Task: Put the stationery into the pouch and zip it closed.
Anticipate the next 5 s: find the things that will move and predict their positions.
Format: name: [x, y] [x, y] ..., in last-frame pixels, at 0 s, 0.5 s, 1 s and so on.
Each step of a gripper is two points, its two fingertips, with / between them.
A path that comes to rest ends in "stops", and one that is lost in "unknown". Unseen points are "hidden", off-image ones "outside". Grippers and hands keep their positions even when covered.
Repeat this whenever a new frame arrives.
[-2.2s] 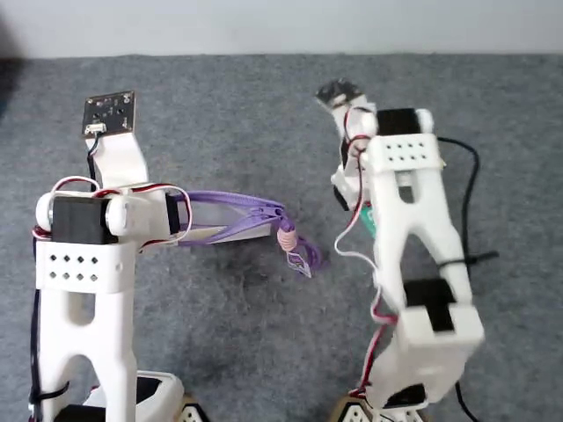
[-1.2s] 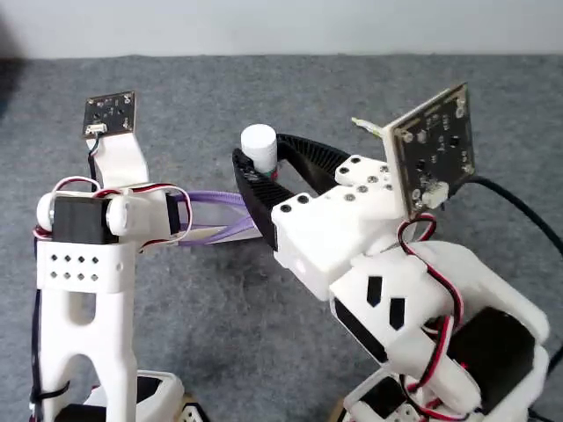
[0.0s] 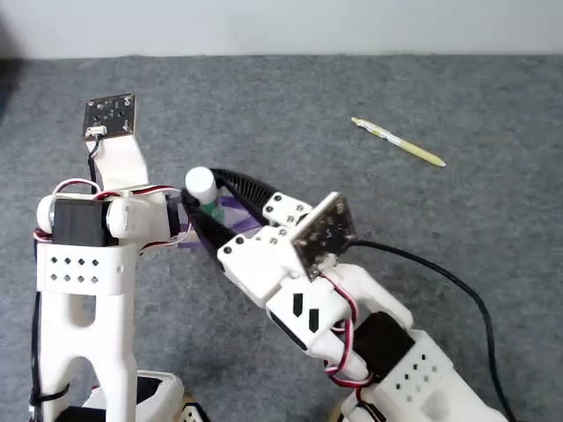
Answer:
clear pouch with purple zipper: [218, 222] [218, 222] [218, 222] [218, 222] [218, 222] [218, 222] [218, 222] [218, 222] [218, 220] [224, 220] [233, 220]
green and white glue stick: [208, 196] hidden [211, 231] [211, 231] [211, 231] [211, 231] [211, 231] [211, 231] [212, 229] [218, 230] [229, 230]
yellow pen: [398, 142] [398, 142] [398, 142] [398, 142] [398, 142] [398, 142] [398, 142] [395, 171] [400, 165] [378, 167] [333, 188]
left gripper: [145, 223]/[179, 218] [145, 223]/[179, 218] [145, 223]/[179, 218] [145, 223]/[179, 218] [145, 223]/[179, 218] [145, 223]/[179, 218] [145, 223]/[179, 218] [145, 223]/[179, 218] [145, 221]/[179, 215] [152, 220]/[186, 216] [163, 220]/[198, 216]
right gripper: [184, 190]/[212, 170] [195, 208]/[220, 177] [307, 165]/[318, 150] [341, 155]/[353, 140] [357, 153]/[372, 133] [373, 152]/[391, 127] [378, 152]/[392, 132] [376, 164]/[385, 156] [385, 149]/[394, 143] [365, 148]/[378, 143] [321, 161]/[340, 158]

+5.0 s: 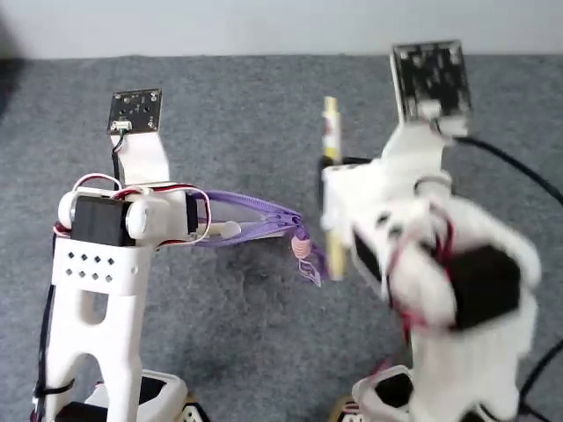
green and white glue stick: [229, 230] [229, 230] [229, 230] [225, 230] [221, 229] stops
yellow pen: [333, 188] [256, 122] [246, 144] [247, 164] [247, 183] [248, 202] [240, 217] [233, 229] stops
right gripper: [321, 161]/[340, 158] [247, 98]/[267, 95] [238, 131]/[256, 123] [239, 155]/[261, 143] [240, 178]/[265, 163] [242, 202]/[270, 183] [275, 203]/[302, 185] [301, 212]/[329, 194] [297, 245]/[330, 225] [287, 242]/[321, 223] [291, 232]/[319, 222]

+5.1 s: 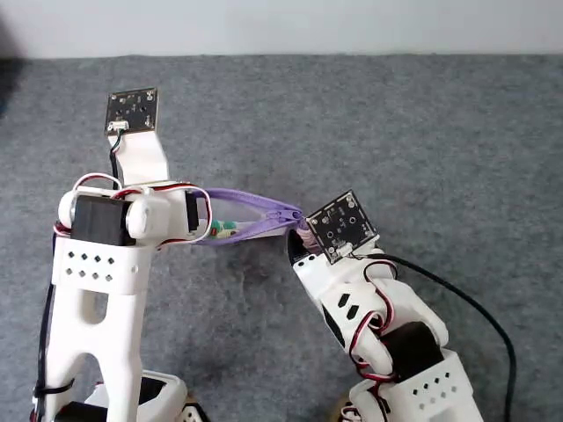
clear pouch with purple zipper: [234, 218] [241, 222] [252, 227] [257, 222] [270, 213] [286, 210] [279, 200] [273, 199] [280, 212] [278, 208] [277, 206]
green and white glue stick: [220, 229] [232, 231] [246, 234] [254, 232] [280, 235] [315, 240] [311, 233] [295, 225] hidden hidden hidden
yellow pen: [233, 229] [239, 229] [248, 231] [256, 228] [275, 233] [302, 242] [297, 231] [281, 218] hidden hidden hidden
orange-capped pen: hidden hidden hidden [242, 233] [259, 231] [287, 233] [283, 222] [276, 209] [289, 209] stops
left gripper: [163, 220]/[198, 216] [168, 218]/[214, 215] [149, 219]/[217, 218] [103, 226]/[176, 212] [135, 217]/[189, 208] [174, 210]/[217, 211] [184, 203]/[226, 206] [199, 185]/[241, 189] [209, 180]/[246, 184] [220, 200]/[257, 212] [253, 218]/[307, 246]
right gripper: [291, 230]/[318, 222] [304, 207]/[328, 199] [316, 186]/[339, 175] [318, 169]/[340, 156] [313, 156]/[335, 141] [311, 145]/[334, 128] [304, 138]/[327, 118] [287, 155]/[309, 133] [276, 183]/[296, 160] [281, 175]/[300, 154] [281, 168]/[301, 147]

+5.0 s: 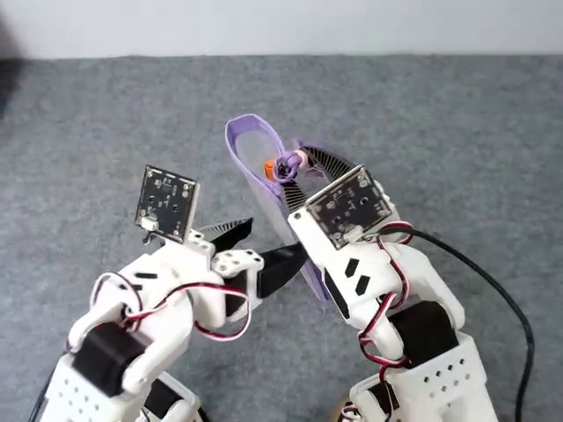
clear pouch with purple zipper: [277, 206] [276, 206] [275, 198] [272, 195] [266, 199] [274, 214] [283, 229] [278, 244] [259, 258] [254, 265] [253, 269]
green and white glue stick: hidden hidden hidden hidden [270, 243] hidden hidden [280, 278] [267, 287] [262, 295] hidden
yellow pen: hidden hidden hidden hidden hidden hidden hidden [278, 260] [263, 269] [259, 277] hidden
orange-capped pen: [287, 207] [285, 207] hidden hidden hidden hidden hidden [290, 277] [278, 280] hidden hidden
left gripper: [253, 218]/[307, 246] [261, 215]/[309, 243] [245, 203]/[287, 218] [236, 198]/[268, 203] [236, 198]/[254, 198] [226, 200]/[241, 202] [205, 202]/[215, 204] [195, 204]/[217, 211] [213, 208]/[261, 227] [243, 212]/[297, 237] [258, 209]/[297, 226]
right gripper: [281, 168]/[301, 147] [280, 168]/[299, 148] [291, 171]/[309, 153] [293, 180]/[311, 164] [289, 192]/[307, 177] [320, 178]/[336, 162] [349, 169]/[364, 154] [349, 165]/[365, 148] [319, 172]/[337, 150] [313, 184]/[331, 160] [318, 192]/[336, 168]

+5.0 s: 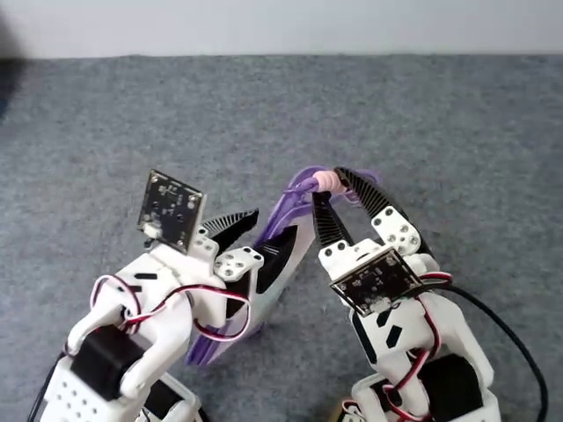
clear pouch with purple zipper: [253, 269] [252, 266] [250, 264] [270, 268] [284, 264] [288, 255] [290, 252] [281, 254] [271, 253] stops
green and white glue stick: hidden [260, 287] [258, 292] [260, 300] [263, 298] [280, 289] [297, 283] hidden hidden hidden [276, 280]
yellow pen: hidden [256, 271] [250, 273] [256, 282] [265, 282] hidden hidden hidden hidden hidden hidden
orange-capped pen: hidden [266, 280] [261, 283] [271, 301] [281, 305] [285, 282] [289, 262] hidden hidden hidden hidden
left gripper: [258, 209]/[297, 226] [251, 217]/[277, 224] [244, 228]/[260, 232] [215, 222]/[225, 227] [196, 215]/[203, 219] [200, 211]/[234, 224] [223, 216]/[280, 241] [252, 233]/[303, 262] [257, 240]/[304, 270] [249, 225]/[292, 248] [239, 204]/[277, 219]
right gripper: [318, 192]/[336, 168] [317, 194]/[335, 170] [340, 192]/[356, 172] [371, 202]/[390, 186] [386, 198]/[406, 185] [347, 182]/[366, 162] [308, 174]/[324, 146] [299, 176]/[315, 148] [281, 179]/[294, 154] [282, 185]/[294, 160] [287, 191]/[300, 166]

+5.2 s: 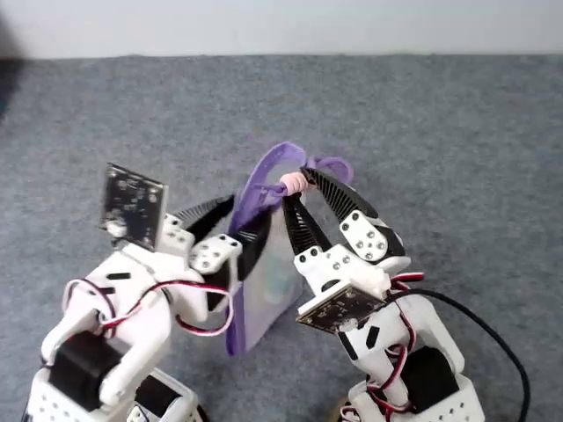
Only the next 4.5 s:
clear pouch with purple zipper: [267, 251] [267, 252] [256, 248] [243, 267] [240, 262] [239, 260] [240, 262] [241, 263] [247, 259] [252, 256]
green and white glue stick: [276, 280] [278, 280] [267, 271] [250, 295] [243, 295] [237, 297] [231, 304] [229, 306] [229, 300] [230, 294]
yellow pen: hidden hidden [259, 257] [242, 278] [235, 276] [230, 278] [227, 283] [225, 286] [232, 288] [240, 289]
orange-capped pen: hidden hidden [270, 255] [256, 283] [250, 282] [246, 285] [244, 293] [243, 300] [246, 305] [248, 309]
left gripper: [235, 195]/[271, 207] [245, 212]/[283, 222] [232, 212]/[255, 215] [226, 227]/[248, 230] [223, 226]/[241, 230] [222, 225]/[239, 230] [221, 223]/[239, 228] [211, 220]/[234, 227] [198, 218]/[235, 229] [185, 217]/[236, 231]
right gripper: [289, 193]/[302, 168] [289, 193]/[303, 166] [300, 187]/[314, 163] [320, 184]/[335, 159] [338, 182]/[354, 160] [354, 182]/[370, 163] [370, 188]/[385, 169] [384, 198]/[398, 181] [382, 213]/[396, 199] [380, 228]/[394, 218]

